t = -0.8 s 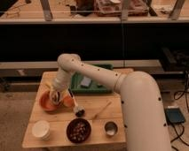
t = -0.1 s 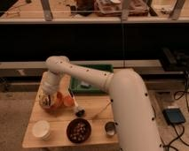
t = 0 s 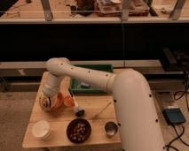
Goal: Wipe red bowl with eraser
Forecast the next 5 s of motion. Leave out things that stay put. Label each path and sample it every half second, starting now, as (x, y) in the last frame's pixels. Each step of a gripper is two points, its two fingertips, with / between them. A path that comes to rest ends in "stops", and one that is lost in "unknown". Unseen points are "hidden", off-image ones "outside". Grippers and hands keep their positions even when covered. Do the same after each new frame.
whiteboard eraser: (47, 107) (56, 111) (58, 105) (52, 103) (53, 108) (54, 113) (57, 107) (55, 101) (51, 102) (51, 108) (57, 108)
robot's right gripper: (47, 107)/(43, 107) (54, 111)/(51, 110) (58, 105)/(55, 105) (51, 102)/(47, 102) (48, 106)/(44, 106) (53, 113)/(50, 113) (57, 106)/(54, 106) (56, 101)/(53, 101) (49, 102)/(45, 102) (50, 108)/(47, 108) (57, 109)/(53, 109)

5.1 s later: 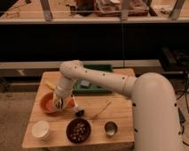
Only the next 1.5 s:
whiteboard eraser: (58, 108) (56, 103) (54, 106) (53, 110)
robot's right gripper: (58, 107)/(55, 107) (55, 102)/(52, 102) (49, 104)/(45, 105) (50, 110)/(46, 111)

